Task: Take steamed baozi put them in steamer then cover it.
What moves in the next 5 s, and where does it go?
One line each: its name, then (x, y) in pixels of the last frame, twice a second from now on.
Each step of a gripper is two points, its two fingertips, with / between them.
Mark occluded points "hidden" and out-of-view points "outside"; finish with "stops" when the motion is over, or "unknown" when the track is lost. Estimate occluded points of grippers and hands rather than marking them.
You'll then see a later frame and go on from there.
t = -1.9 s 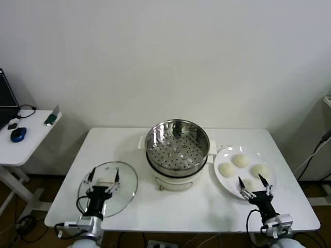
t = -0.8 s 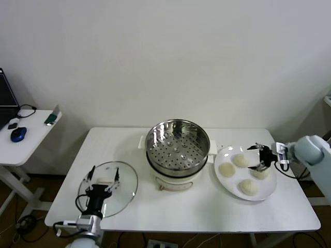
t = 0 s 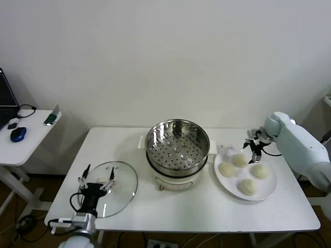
white steamed baozi: (241, 161) (240, 160) (239, 160) (239, 159) (238, 139) (211, 110) (193, 122) (179, 132) (178, 135) stops
robot's left gripper: (89, 164)/(112, 167) (87, 165)/(110, 168) (87, 166)/(110, 168) (87, 166)/(110, 169) (86, 167)/(109, 169) (87, 169)/(110, 171) (83, 169)/(107, 171) (82, 170)/(106, 172) (83, 171)/(107, 173) (83, 171)/(106, 173) (85, 172)/(109, 175)
robot's right gripper: (244, 150)/(249, 166) (241, 152)/(246, 167) (241, 154)/(246, 167) (241, 153)/(246, 165) (235, 127)/(242, 138) (200, 104)/(213, 112) (175, 119)/(190, 121) (172, 134)/(187, 134) (170, 136)/(188, 136) (179, 120)/(197, 123) (215, 119)/(229, 133)

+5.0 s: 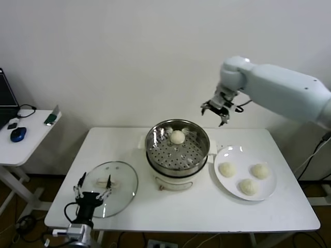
white steamed baozi: (227, 169) (227, 169) (227, 169) (226, 169) (227, 166) (228, 142) (204, 112) (170, 127) (164, 145) (161, 151) (161, 151)
robot's left gripper: (85, 172)/(109, 175) (82, 173)/(106, 175) (79, 176)/(103, 179) (79, 178)/(103, 180) (79, 178)/(102, 180) (83, 176)/(107, 178) (87, 176)/(111, 178) stops
robot's right gripper: (212, 117)/(227, 131) (232, 146)/(238, 162) (231, 161)/(235, 177) (228, 163)/(231, 178) (228, 161)/(231, 174) (227, 131)/(229, 144) (200, 108)/(201, 121) (170, 125)/(172, 139) (164, 142)/(167, 156) (162, 143)/(165, 159) (188, 128)/(192, 144)

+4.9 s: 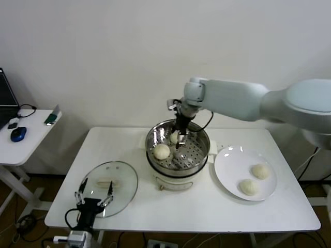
white steamed baozi: (249, 187) (249, 187) (249, 187) (249, 187) (248, 187) (248, 181) (239, 151) (213, 135) (183, 141) (180, 158) (182, 163)
robot's right gripper: (179, 131)/(183, 147) (227, 138)/(233, 156) (249, 166)/(256, 184) (249, 176)/(256, 194) (247, 180)/(253, 196) (247, 177)/(253, 191) (236, 142)/(249, 154) (202, 122)/(220, 127) (174, 145)/(191, 145) (174, 162)/(191, 161) (175, 164)/(195, 162)

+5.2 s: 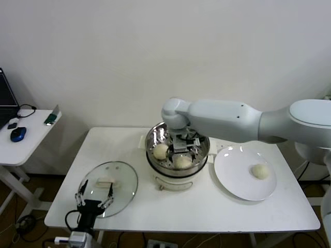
white steamed baozi: (260, 171) (260, 171) (260, 171) (260, 171) (260, 171) (260, 171) (259, 168) (251, 152) (221, 118) (197, 123) (193, 134)
robot's left gripper: (87, 180)/(111, 183) (88, 178)/(112, 181) (90, 176)/(113, 180) (87, 178)/(111, 182) (87, 179)/(110, 184) (87, 179)/(110, 183) (86, 180)/(110, 184) (90, 178)/(113, 183) (96, 180)/(119, 185) stops
robot's right gripper: (175, 160)/(195, 159) (188, 135)/(207, 143) (234, 134)/(243, 151) (258, 157)/(263, 174) (263, 161)/(268, 177) (261, 163)/(267, 179) (261, 165)/(266, 179) (253, 145)/(256, 158) (223, 110)/(224, 123) (197, 117)/(198, 130) (195, 134)/(198, 147)

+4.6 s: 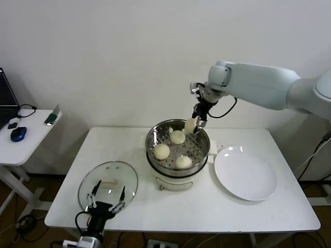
white steamed baozi: (192, 126) (193, 136) (194, 146) stops
robot's left gripper: (100, 180)/(123, 186) (98, 180)/(121, 186) (98, 180)/(121, 185) (97, 179)/(120, 184) (95, 174)/(118, 179) (91, 168)/(115, 173) (86, 165)/(109, 171) (87, 166)/(104, 178) (100, 172)/(105, 186) (104, 171)/(106, 184) (105, 164)/(106, 177)
robot's right gripper: (195, 121)/(197, 134) (195, 136)/(198, 149) (196, 139)/(199, 153) (197, 132)/(200, 148) (200, 115)/(200, 131) (207, 109)/(200, 125) (221, 108)/(207, 121) (245, 126)/(227, 132) (268, 150)/(248, 151) (278, 161)/(257, 160) (279, 165)/(259, 165)

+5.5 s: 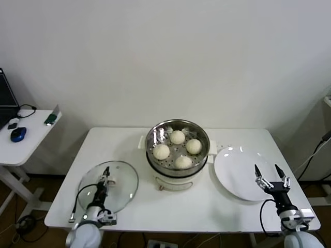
round glass lid: (108, 188) (102, 183) (90, 168) (103, 151) (135, 142) (166, 141) (179, 142) (178, 143) stops
robot's left gripper: (108, 167)/(109, 173) (104, 165)/(104, 167) (88, 151)/(89, 152) (91, 128)/(92, 129) (131, 120)/(131, 122) (165, 119)/(165, 120) (179, 121)/(179, 122) (179, 123)/(179, 124) (177, 124)/(177, 126) (178, 125)/(178, 128) (173, 123)/(174, 135)
robot's right gripper: (276, 165)/(256, 165) (276, 164)/(256, 165) (275, 161)/(254, 162) (268, 156)/(248, 158) (266, 154)/(246, 157) (272, 158)/(252, 160) (275, 161)/(255, 163) stops

